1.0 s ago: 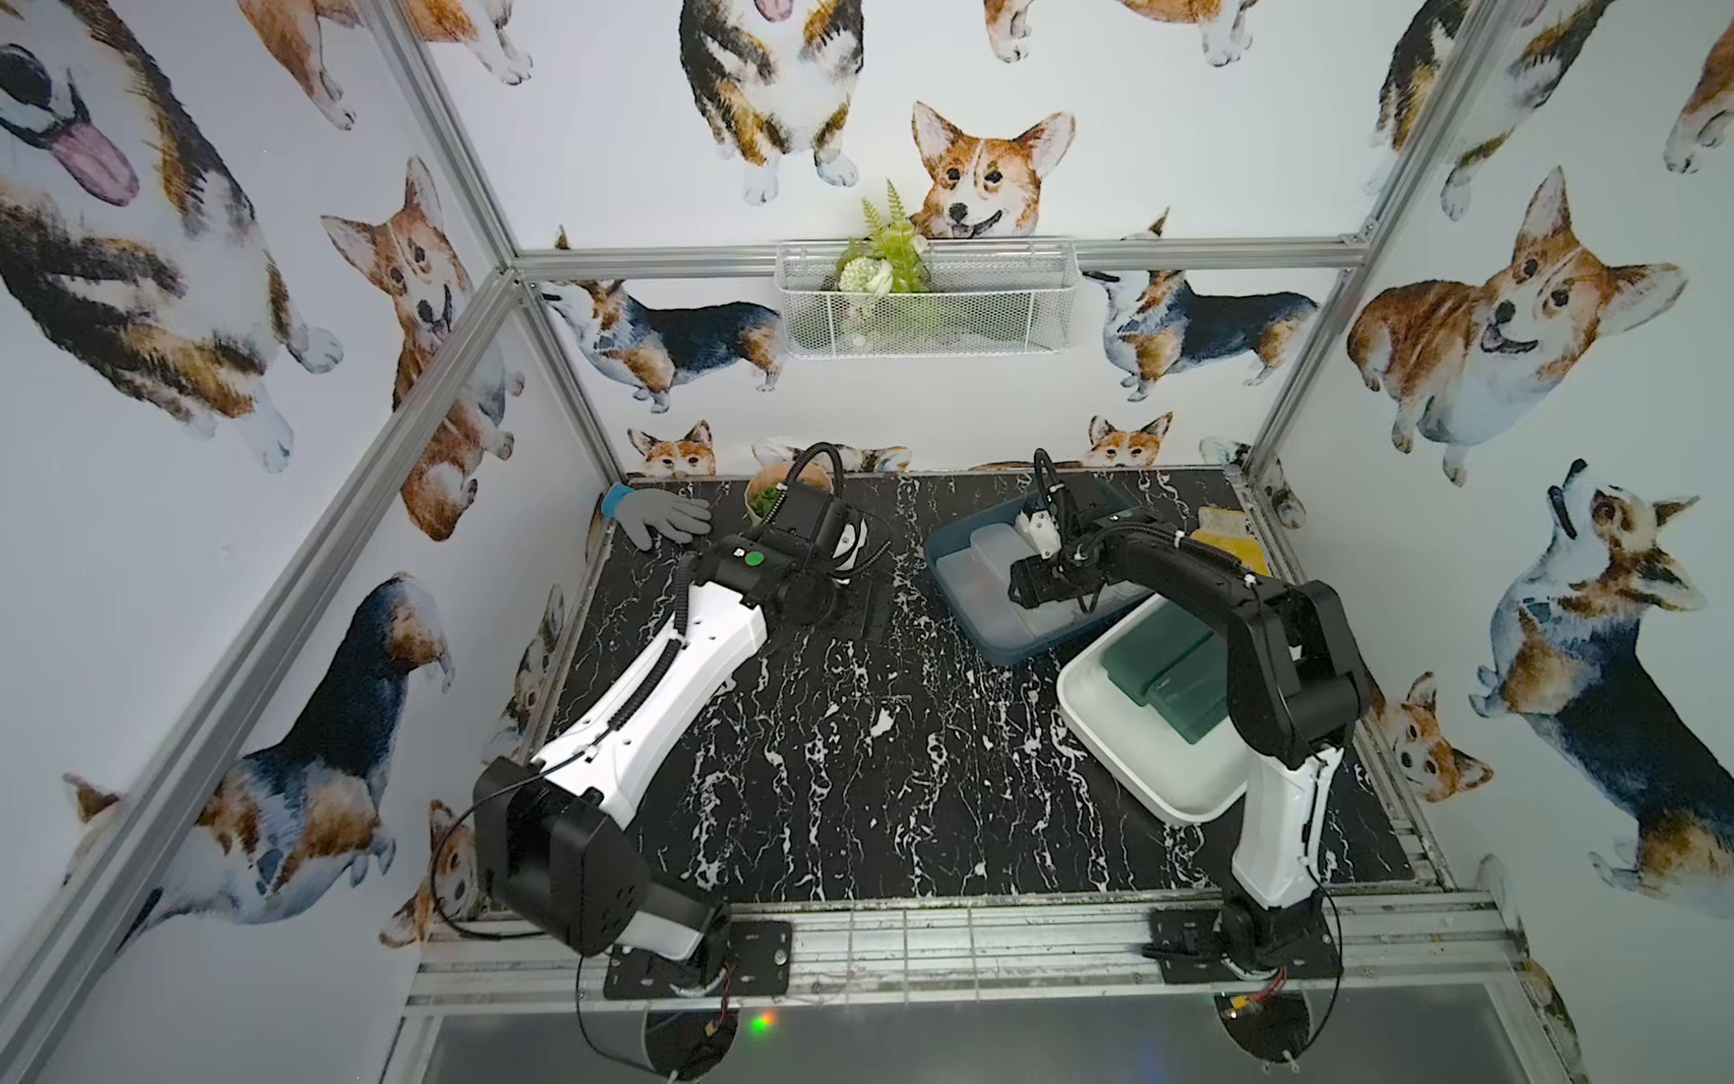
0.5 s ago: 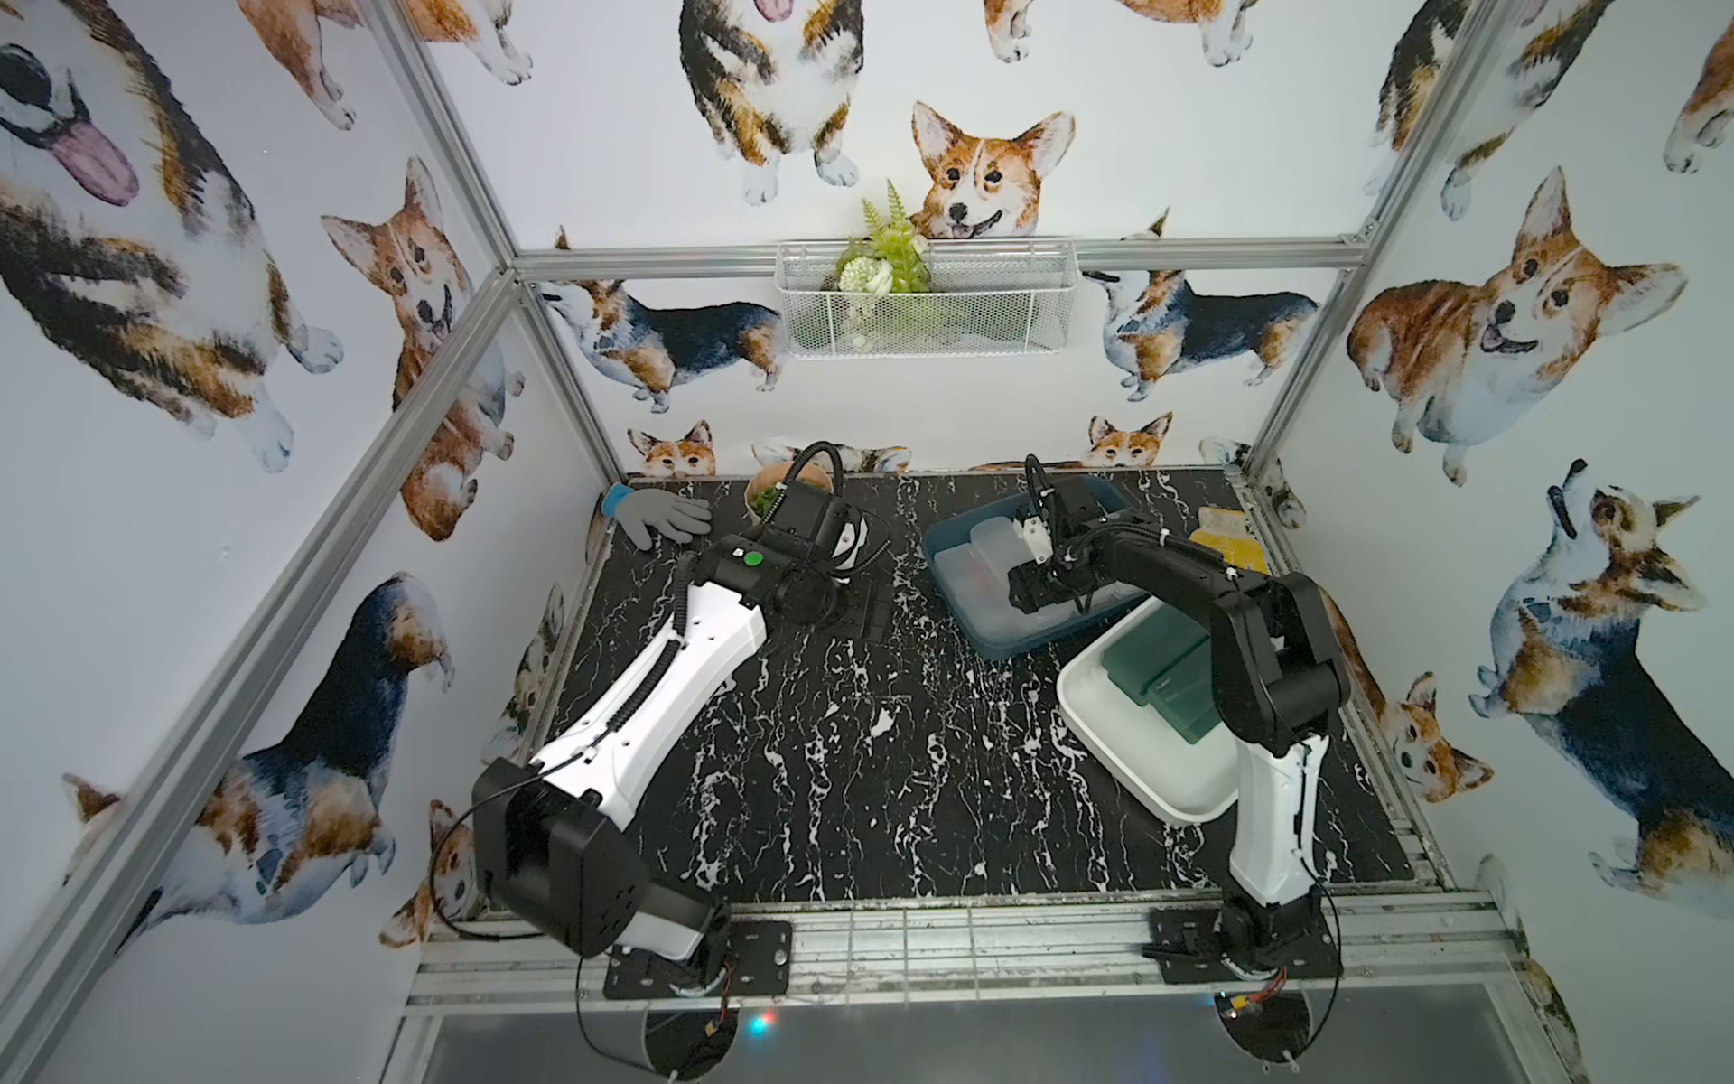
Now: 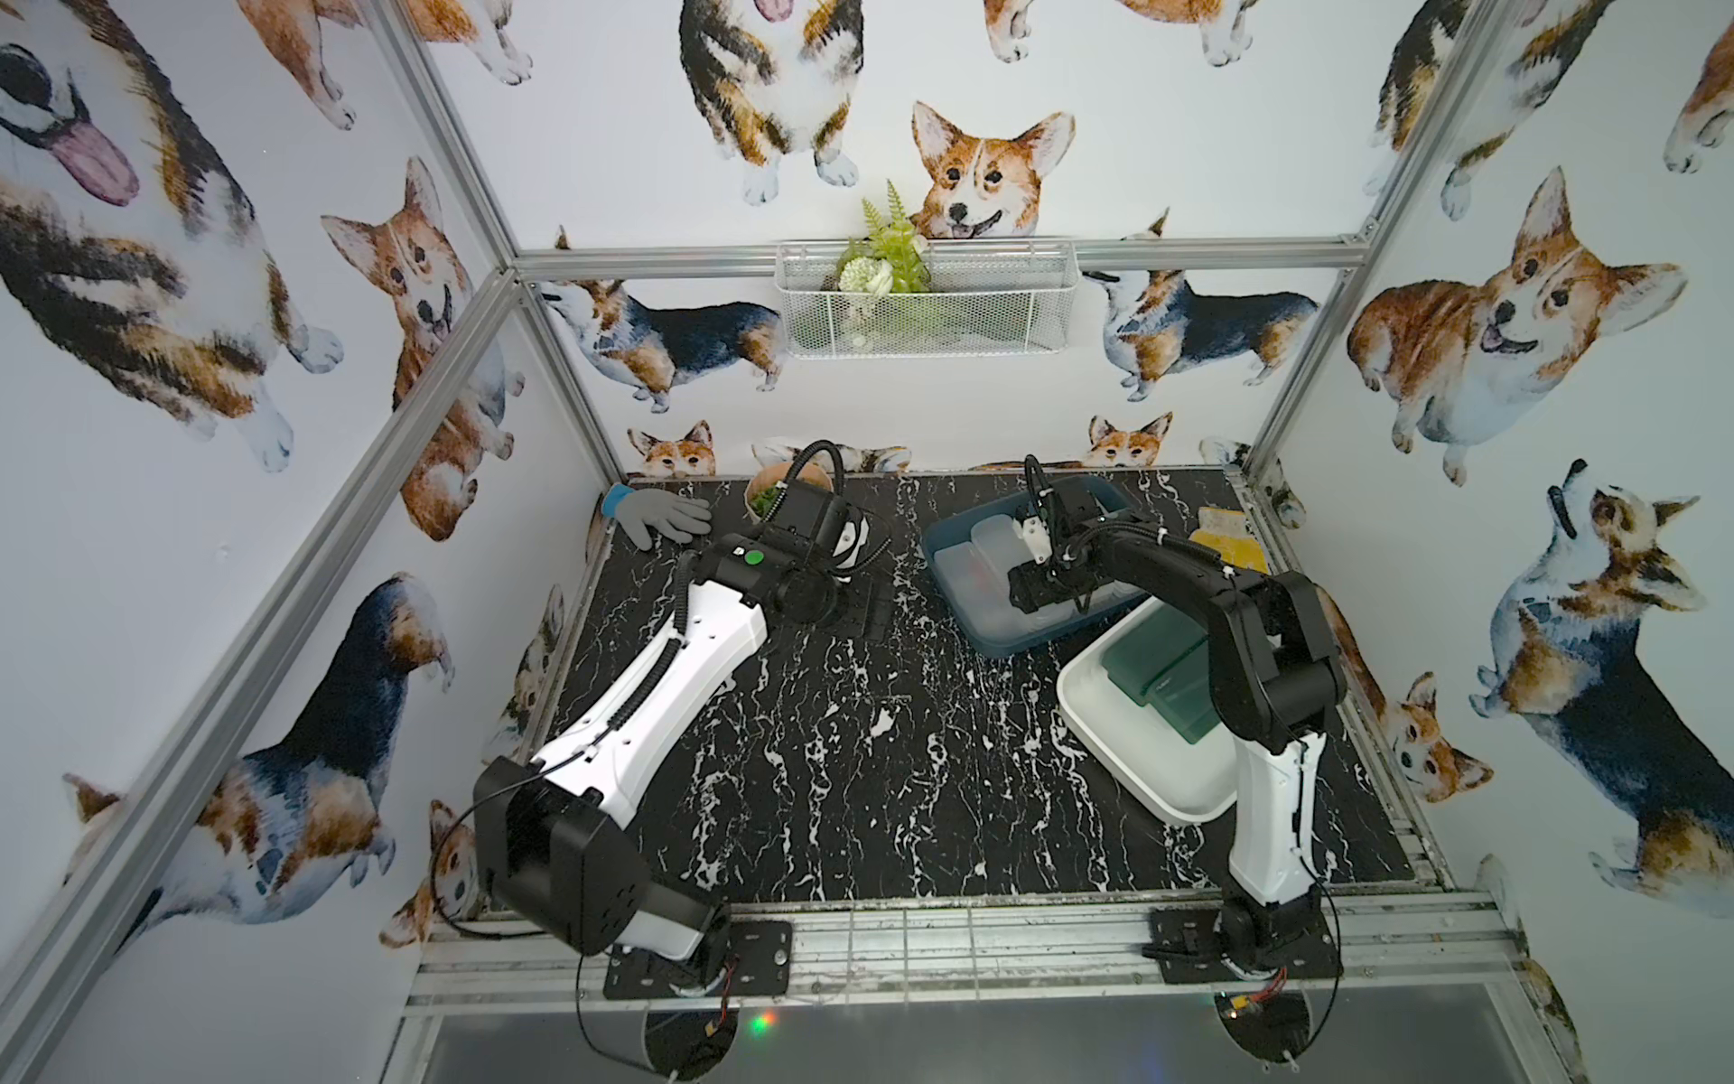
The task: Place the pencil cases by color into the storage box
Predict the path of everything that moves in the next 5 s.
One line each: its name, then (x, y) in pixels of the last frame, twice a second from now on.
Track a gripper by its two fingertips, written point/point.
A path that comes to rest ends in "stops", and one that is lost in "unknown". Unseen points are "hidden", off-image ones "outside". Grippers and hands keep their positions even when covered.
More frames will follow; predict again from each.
robot's left gripper: (831, 610)/(892, 619) (836, 584)/(898, 589) (831, 550)/(901, 545) (772, 531)/(847, 516) (653, 599)/(732, 574) (647, 644)/(718, 626) (658, 639)/(725, 621) (680, 629)/(745, 619) (691, 625)/(756, 619) stops
robot's right gripper: (1016, 598)/(1054, 586) (1014, 552)/(1065, 536) (1044, 540)/(1103, 525) (1102, 559)/(1167, 543) (1144, 613)/(1214, 602) (1143, 633)/(1210, 630) (1136, 627)/(1201, 626) (1148, 632)/(1213, 636) stops

